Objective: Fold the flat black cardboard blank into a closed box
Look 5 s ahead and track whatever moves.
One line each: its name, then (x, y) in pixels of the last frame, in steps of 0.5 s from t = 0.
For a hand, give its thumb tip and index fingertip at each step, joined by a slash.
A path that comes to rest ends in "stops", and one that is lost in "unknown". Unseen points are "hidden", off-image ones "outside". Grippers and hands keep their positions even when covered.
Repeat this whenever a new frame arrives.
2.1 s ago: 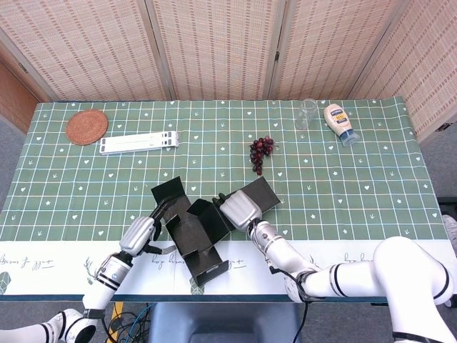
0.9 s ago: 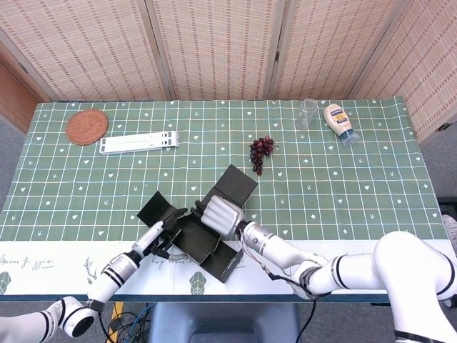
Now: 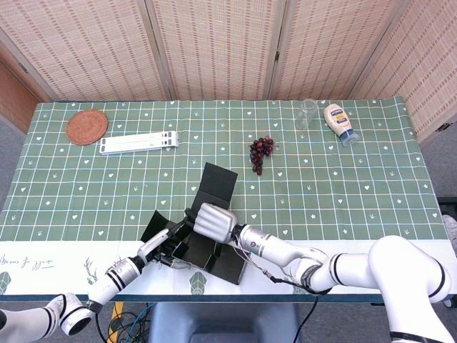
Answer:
black cardboard box: (202, 231) (201, 233) (201, 231) (194, 223) (177, 204) (165, 184) (168, 184) (170, 191) (171, 198) (178, 207) (186, 215)
left robot hand: (191, 265)/(189, 219) (191, 266)/(185, 226) (191, 263)/(186, 223) (184, 254)/(178, 215) (170, 238)/(159, 202) (158, 219)/(146, 185) (159, 221)/(148, 187) (160, 229)/(151, 192) (166, 237)/(158, 198) (174, 247)/(168, 207) (180, 255)/(177, 213)
right robot hand: (204, 239)/(186, 218) (204, 239)/(181, 219) (207, 238)/(176, 217) (218, 234)/(182, 207) (241, 229)/(206, 200) (241, 232)/(211, 201) (218, 232)/(190, 204) (200, 233)/(172, 207) (195, 238)/(167, 215) (195, 247)/(169, 225) (195, 254)/(171, 234)

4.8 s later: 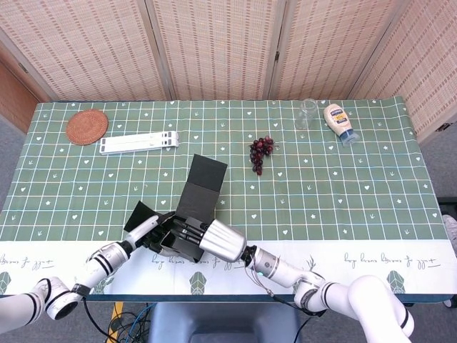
black cardboard box: (184, 214) (188, 216) (191, 217) (192, 218) (193, 218) (193, 218) (194, 219) (194, 218) stops
left robot hand: (179, 254)/(175, 213) (182, 256)/(179, 214) (184, 258)/(182, 215) (185, 259)/(183, 215) (185, 259)/(184, 215) (185, 260)/(185, 216) (186, 260)/(185, 217) (187, 260)/(185, 216) (183, 257)/(186, 211) (177, 253)/(181, 206) (167, 248)/(167, 199)
right robot hand: (196, 252)/(171, 231) (195, 256)/(172, 238) (195, 259)/(174, 244) (197, 261)/(177, 247) (200, 263)/(183, 251) (201, 264)/(190, 254) (201, 263)/(191, 254) (203, 262)/(193, 252) (218, 255)/(195, 238) (236, 250)/(206, 225) (246, 240)/(216, 213)

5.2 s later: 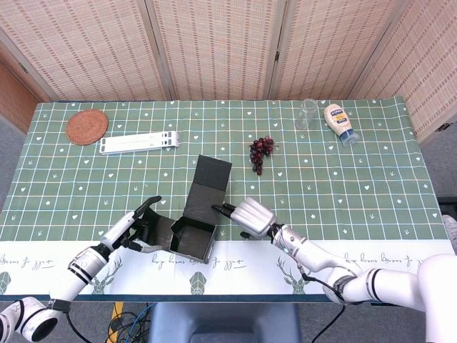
black cardboard box: (192, 214) (180, 214) (178, 214) (178, 214) (176, 215) (186, 199) (206, 181) (205, 186) (204, 191) (201, 194) (200, 199)
left robot hand: (162, 247)/(161, 198) (158, 247)/(157, 197) (159, 248)/(157, 198) (159, 249)/(158, 199) (155, 245)/(153, 195) (142, 233)/(135, 182) (130, 221)/(116, 172) (143, 227)/(140, 173) (161, 229)/(156, 174) (170, 237)/(173, 186) (181, 242)/(189, 213)
right robot hand: (241, 234)/(211, 207) (223, 229)/(196, 199) (222, 241)/(201, 201) (214, 251)/(203, 207) (206, 251)/(201, 209) (210, 237)/(214, 197) (222, 225)/(234, 186) (220, 230)/(234, 192) (216, 237)/(228, 198) (212, 242)/(222, 204) (211, 247)/(218, 208)

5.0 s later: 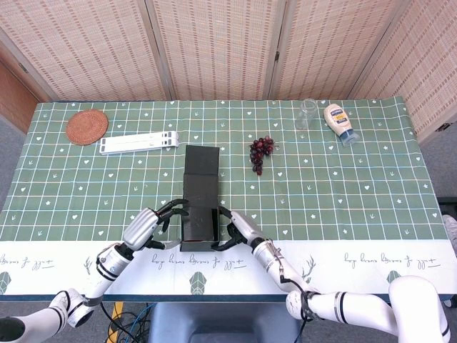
black cardboard box: (200, 199) (201, 202) (204, 202) (201, 207) (201, 206) (200, 204) (199, 201) (199, 195) (204, 196) (209, 198) (209, 198)
left robot hand: (181, 242)/(189, 213) (184, 245)/(193, 229) (188, 246)/(198, 234) (192, 251)/(200, 243) (192, 250)/(199, 242) (188, 249)/(198, 236) (182, 247)/(193, 223) (174, 240)/(182, 205) (169, 237)/(168, 192) (167, 239)/(160, 191) (171, 252)/(167, 204)
right robot hand: (211, 247)/(218, 208) (214, 249)/(219, 211) (217, 251)/(221, 212) (220, 253)/(220, 213) (219, 252)/(220, 212) (218, 251)/(220, 211) (218, 248)/(220, 207) (220, 241)/(220, 200) (226, 242)/(225, 201) (229, 252)/(228, 206) (240, 237)/(241, 184)

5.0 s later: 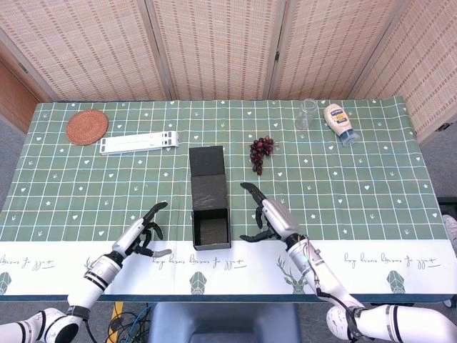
black cardboard box: (209, 198) (212, 198) (217, 197) (216, 197) (215, 196) (214, 195) (218, 197) (218, 210) (213, 229) (207, 225) (197, 224)
left robot hand: (171, 252)/(167, 204) (196, 259)/(193, 212) (202, 250)/(196, 204) (205, 247)/(199, 202) (208, 247)/(198, 203) (203, 247)/(195, 205) (203, 251)/(198, 208) (205, 254)/(201, 211) (199, 248)/(202, 207) (191, 237)/(189, 197) (181, 237)/(179, 190)
right robot hand: (240, 237)/(241, 184) (247, 222)/(251, 167) (250, 223)/(253, 169) (251, 223)/(254, 169) (255, 221)/(258, 169) (256, 217)/(263, 173) (247, 209)/(252, 168) (227, 197)/(218, 161) (202, 211)/(203, 178) (199, 231)/(194, 201) (203, 232)/(196, 206)

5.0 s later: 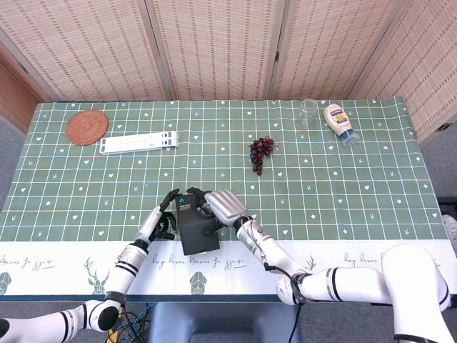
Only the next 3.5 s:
black cardboard box: (197, 224) (197, 224) (196, 222) (195, 217) (194, 212) (194, 209) (197, 217) (198, 219)
left robot hand: (181, 237)/(179, 190) (178, 239)/(173, 191) (162, 232)/(152, 185) (155, 230)/(144, 182) (152, 229)/(141, 181) (150, 228)/(138, 180) (143, 224)/(132, 174) (112, 227)/(101, 177)
right robot hand: (203, 232)/(196, 206) (203, 234)/(196, 207) (205, 236)/(192, 207) (209, 233)/(189, 206) (210, 230)/(192, 208) (211, 229)/(192, 209) (224, 218)/(209, 198) (293, 215)/(281, 192)

